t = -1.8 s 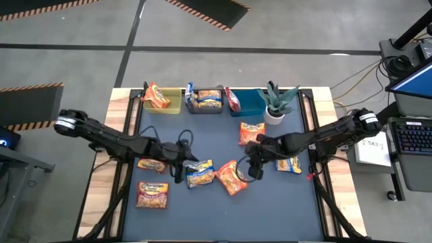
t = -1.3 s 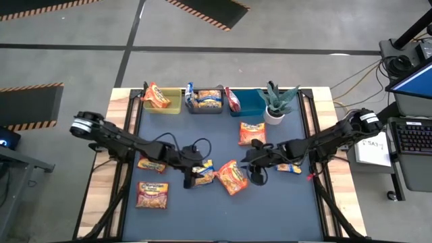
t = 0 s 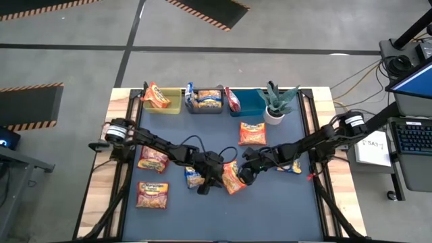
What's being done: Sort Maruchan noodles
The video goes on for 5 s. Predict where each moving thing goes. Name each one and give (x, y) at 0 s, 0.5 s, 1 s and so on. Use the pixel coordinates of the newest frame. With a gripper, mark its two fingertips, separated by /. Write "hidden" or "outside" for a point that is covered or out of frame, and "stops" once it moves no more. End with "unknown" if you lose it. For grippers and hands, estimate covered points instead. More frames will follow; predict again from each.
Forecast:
orange Maruchan noodle packet: (232, 178) (231, 178) (229, 178) (229, 178) (228, 178) (227, 174) (225, 167) (223, 160) (223, 160) (223, 158) (209, 136)
robot's left gripper: (223, 184)/(221, 187) (220, 185)/(219, 187) (221, 185)/(220, 188) (222, 184)/(220, 187) (222, 184)/(221, 187) (218, 174)/(217, 178) (212, 151)/(212, 156) (219, 148)/(219, 160) (223, 151)/(224, 162) (223, 154)/(224, 159) (210, 141)/(211, 146)
robot's right gripper: (236, 176)/(241, 168) (230, 177)/(233, 170) (226, 177)/(229, 170) (226, 177)/(228, 170) (227, 175)/(227, 172) (226, 165)/(226, 164) (226, 161)/(226, 161) (226, 160)/(226, 159) (226, 160)/(226, 160) (226, 162)/(226, 157) (233, 148)/(235, 137)

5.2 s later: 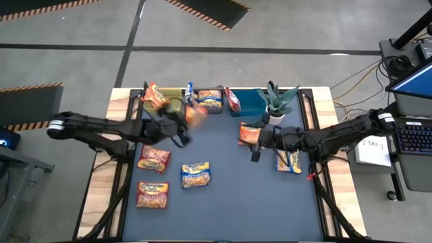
orange Maruchan noodle packet: (194, 115) (162, 100) (168, 99) (173, 99) (174, 97) (174, 97) (175, 96) (175, 96) hidden (175, 95) (175, 95)
robot's left gripper: (188, 114)/(192, 118) (155, 87)/(160, 89) (159, 89)/(164, 91) (166, 94)/(171, 96) (170, 95)/(174, 98) (170, 94)/(176, 97) (175, 95)/(183, 99) (177, 93)/(184, 97) (193, 110)/(198, 117) (208, 139)/(207, 150) (201, 133)/(201, 144)
robot's right gripper: (237, 137)/(240, 125) (237, 123)/(241, 112) (236, 124)/(241, 113) (237, 124)/(241, 113) (237, 124)/(241, 113) (237, 124)/(241, 113) (237, 124)/(241, 112) (237, 124)/(241, 113) (237, 124)/(241, 113) (239, 162)/(236, 153) (247, 172)/(249, 167)

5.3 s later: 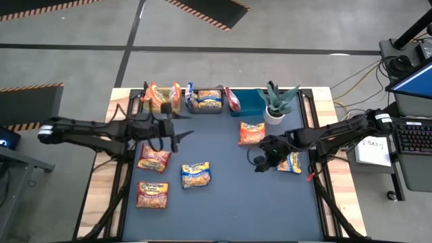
robot's left gripper: (192, 119)/(194, 130) (191, 117)/(193, 129) (192, 117)/(194, 129) (193, 118)/(195, 129) (193, 118)/(195, 130) (190, 128)/(191, 138) (185, 173)/(184, 179) (185, 182)/(185, 183) stops
robot's right gripper: (255, 172)/(261, 169) (258, 163)/(265, 160) (258, 161)/(264, 157) (245, 160)/(250, 153) (238, 159)/(238, 150) (210, 164)/(210, 155) (206, 166)/(208, 158) (206, 173)/(210, 165) (204, 172)/(209, 162) (200, 175)/(205, 166) (199, 170)/(203, 161)

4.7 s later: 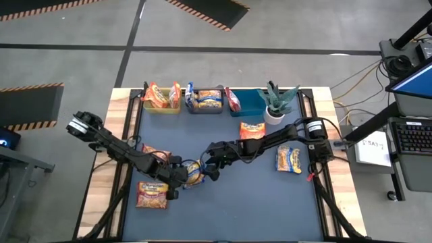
blue Maruchan noodle packet: (192, 173) (193, 173) (193, 173) (193, 172) (194, 172) (194, 171) (195, 169) (197, 155) (203, 112) (204, 94) (203, 84)
robot's left gripper: (185, 181)/(185, 182) (186, 181)/(186, 182) (187, 180)/(187, 181) (188, 178)/(188, 179) (188, 177)/(188, 178) (189, 177)/(189, 178) (187, 175)/(187, 176) (184, 151)/(184, 151) (169, 118)/(169, 119) stops
robot's right gripper: (200, 172)/(204, 163) (198, 171)/(202, 163) (197, 171)/(202, 163) (196, 172)/(200, 163) (197, 170)/(200, 164) (197, 169)/(199, 165) (198, 167)/(199, 164) (201, 157)/(202, 154) (211, 108)/(214, 106) (211, 86)/(214, 85) (205, 87)/(208, 85)

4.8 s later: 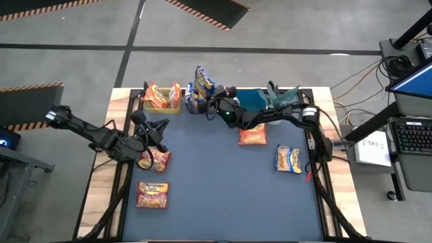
blue Maruchan noodle packet: (205, 83) (200, 85) (197, 87) (196, 90) (199, 92) (204, 94) (208, 95) stops
robot's left gripper: (168, 119)/(168, 119) (168, 119)/(168, 119) (168, 119)/(168, 119) (168, 119)/(168, 119) (168, 119)/(168, 119) (168, 119)/(169, 120) (168, 119)/(169, 120) (168, 119)/(169, 120) (168, 119)/(169, 120) (172, 121)/(173, 122) (184, 133)/(184, 134)
robot's right gripper: (207, 87)/(210, 85) (201, 89)/(204, 88) (198, 93)/(201, 92) (195, 97)/(199, 95) (192, 101)/(198, 97) (192, 95)/(197, 92) (202, 92)/(202, 92) (207, 94)/(207, 94) (208, 105)/(208, 105) (231, 136)/(231, 136) (257, 134)/(257, 134)

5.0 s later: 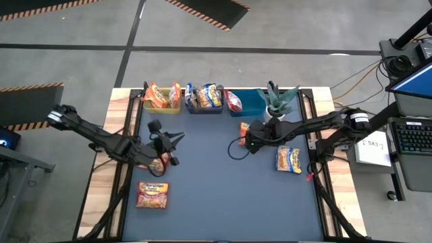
orange Maruchan noodle packet: (252, 134) (233, 147) (220, 157) (218, 159) (217, 159) (217, 158) (218, 158) (219, 158) (220, 160) (216, 152) (191, 124)
robot's left gripper: (184, 133)/(184, 134) (189, 136)/(189, 137) (196, 150)/(196, 151) (201, 158)/(202, 162) (206, 152)/(212, 157) (205, 154)/(211, 158) (209, 154)/(214, 158) (215, 155)/(219, 158) (216, 156)/(217, 157) (215, 151)/(216, 153) (182, 113)/(185, 115)
robot's right gripper: (257, 134)/(257, 134) (251, 137)/(251, 137) (229, 146)/(229, 146) (235, 153)/(235, 153) (229, 159)/(229, 159) (228, 162)/(228, 162) (228, 162)/(228, 162) (227, 162)/(227, 162) (226, 161)/(227, 160) (232, 153)/(233, 147) (240, 136)/(242, 129)

